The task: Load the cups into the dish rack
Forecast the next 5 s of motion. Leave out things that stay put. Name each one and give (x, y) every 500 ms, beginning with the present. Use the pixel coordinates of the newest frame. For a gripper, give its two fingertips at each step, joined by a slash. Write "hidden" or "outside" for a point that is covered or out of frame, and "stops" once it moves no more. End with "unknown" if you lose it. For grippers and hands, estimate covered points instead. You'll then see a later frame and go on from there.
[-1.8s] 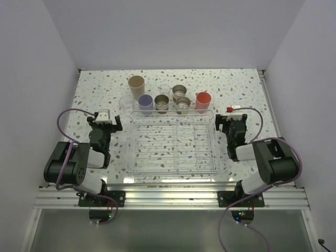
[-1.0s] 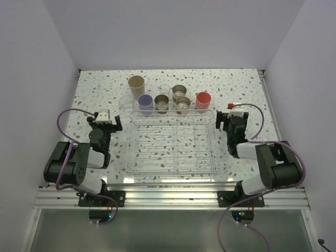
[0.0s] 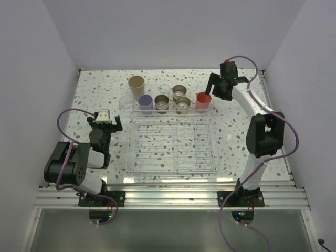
pink cup: (203, 102) (204, 99) (206, 93) (200, 97) (189, 112) (183, 112) (170, 92) (163, 80) (160, 84) (158, 88) (158, 83)
robot's left gripper: (100, 115)/(118, 115) (100, 115)/(118, 115) (100, 115)/(118, 115) (100, 115)/(118, 115) (99, 116)/(117, 115) (90, 101)/(107, 94) (132, 91)/(139, 89) (146, 90)/(146, 95) (151, 88)/(151, 93) (154, 88)/(155, 92) (153, 84)/(157, 86)
robot's right gripper: (207, 94)/(222, 98) (206, 103)/(211, 104) (213, 95)/(214, 95) (209, 97)/(210, 98) (197, 112)/(198, 112) (191, 114)/(192, 114) (170, 88)/(170, 88) (167, 81)/(167, 81) (163, 88)/(164, 88) (163, 90)/(163, 90) (167, 88)/(177, 94)

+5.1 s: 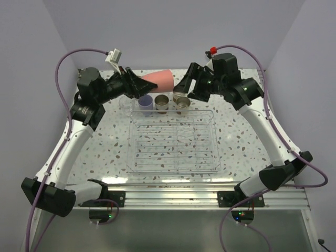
pink cup: (158, 81) (153, 108) (146, 124) (143, 127) stops
cream metal cup with brown band: (183, 105) (183, 105) (183, 105) (183, 105) (183, 105) (183, 105) (183, 105) (182, 104) (187, 90) (183, 91) (179, 79)
robot's left gripper: (149, 83)/(156, 84) (143, 115)/(155, 117) (137, 123)/(150, 126) (135, 124)/(148, 127) (136, 110)/(154, 114) (130, 93)/(150, 96) (128, 98)/(148, 101) (128, 99)/(148, 101) (127, 94)/(148, 96) (144, 88)/(162, 89) (158, 83)/(166, 86)
robot's right gripper: (174, 89)/(187, 95) (189, 98)/(205, 103) (188, 100)/(205, 103) (185, 102)/(202, 105) (182, 95)/(198, 96) (188, 95)/(200, 97) (186, 102)/(194, 104) (189, 106)/(189, 106) (194, 95)/(195, 96) (193, 94)/(193, 94) (185, 83)/(186, 84)

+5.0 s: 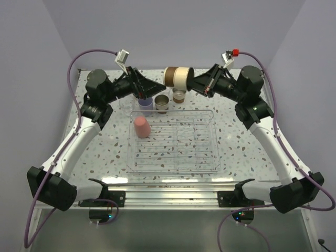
cream metal cup with brown band: (178, 78) (176, 75) (174, 76) (171, 80) (170, 82) (167, 86) (165, 117) (161, 126) stops
robot's left gripper: (158, 83)/(165, 86) (161, 83)/(165, 87) (162, 79)/(163, 85) (163, 79)/(163, 84) (163, 78)/(163, 82) (157, 84)/(163, 85) (157, 115)/(169, 119) (151, 121)/(163, 126) (153, 120)/(165, 125) (157, 109)/(173, 116) (119, 85)/(137, 84)
robot's right gripper: (185, 82)/(185, 83) (182, 79)/(182, 80) (180, 80)/(180, 81) (176, 84)/(177, 85) (175, 85)/(175, 86) (185, 85)/(197, 93) (197, 95)/(214, 102) (198, 97)/(215, 103) (198, 99)/(215, 105) (197, 101)/(215, 107) (199, 103)/(216, 109)

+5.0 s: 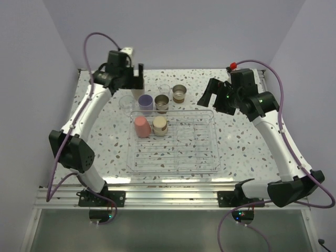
large clear glass: (127, 105) (127, 105) (128, 105) (127, 98) (131, 82) (141, 74) (155, 83) (154, 85) (182, 93) (201, 113) (204, 119)
robot's left gripper: (125, 84)/(143, 85) (109, 103)/(125, 100) (120, 108)/(124, 107) (118, 102)/(119, 102) (127, 81)/(127, 81) (137, 74)/(137, 74) (150, 78)/(150, 78) (150, 81)/(151, 78) (135, 89)/(142, 83) (127, 98)/(138, 91) (125, 99)/(137, 92)
robot's right gripper: (199, 103)/(216, 108) (199, 105)/(217, 110) (200, 107)/(217, 112) (194, 104)/(211, 110) (171, 81)/(178, 91) (162, 71)/(166, 82) (155, 71)/(159, 82) (155, 78)/(158, 86) (186, 83)/(193, 90) (202, 115)/(214, 119) (204, 122)/(217, 124)

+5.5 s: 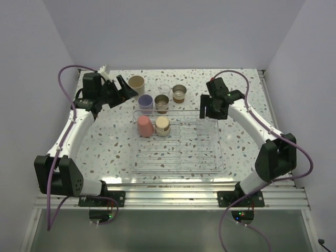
tall beige cup: (136, 87) (136, 87) (136, 87) (136, 87) (137, 87) (137, 85) (131, 67) (142, 76) (144, 74) (145, 73) (142, 80)
robot's left gripper: (125, 100)/(137, 94) (125, 100)/(137, 94) (124, 99)/(136, 93) (122, 92)/(134, 86) (123, 86)/(135, 80) (130, 87)/(131, 87) (120, 69)/(121, 69) (131, 77)/(131, 77) (133, 72)/(133, 72) (136, 72)/(136, 72) (140, 77)/(140, 74)
robot's right gripper: (203, 118)/(217, 118) (201, 120)/(215, 118) (200, 120)/(219, 117) (200, 103)/(220, 102) (202, 108)/(223, 107) (203, 109)/(223, 108) (176, 95)/(192, 99) (159, 73)/(163, 85) (156, 71)/(159, 84) (154, 71)/(156, 79) (152, 76)/(155, 84)

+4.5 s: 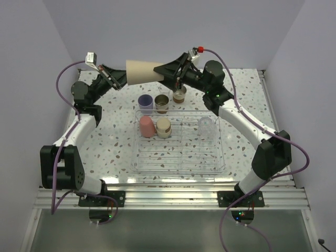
tall beige cup: (145, 72) (142, 80) (164, 77) (196, 94) (207, 126) (209, 128) (210, 127) (211, 131) (210, 138) stops
robot's left gripper: (136, 72)/(136, 72) (141, 77)/(140, 74) (141, 84)/(143, 79) (136, 91)/(141, 86) (136, 94)/(142, 89) (136, 95)/(141, 90) (135, 98)/(141, 92) (135, 98)/(141, 93) (135, 100)/(141, 95) (134, 102)/(140, 97) (134, 103)/(140, 98)
robot's right gripper: (154, 71)/(156, 79) (152, 77)/(156, 85) (173, 74)/(178, 81) (201, 91)/(213, 94) (206, 122)/(221, 121) (210, 130)/(224, 126) (211, 133)/(225, 129) (213, 137)/(227, 133) (211, 144)/(224, 139) (211, 144)/(224, 139) (208, 142)/(221, 137)

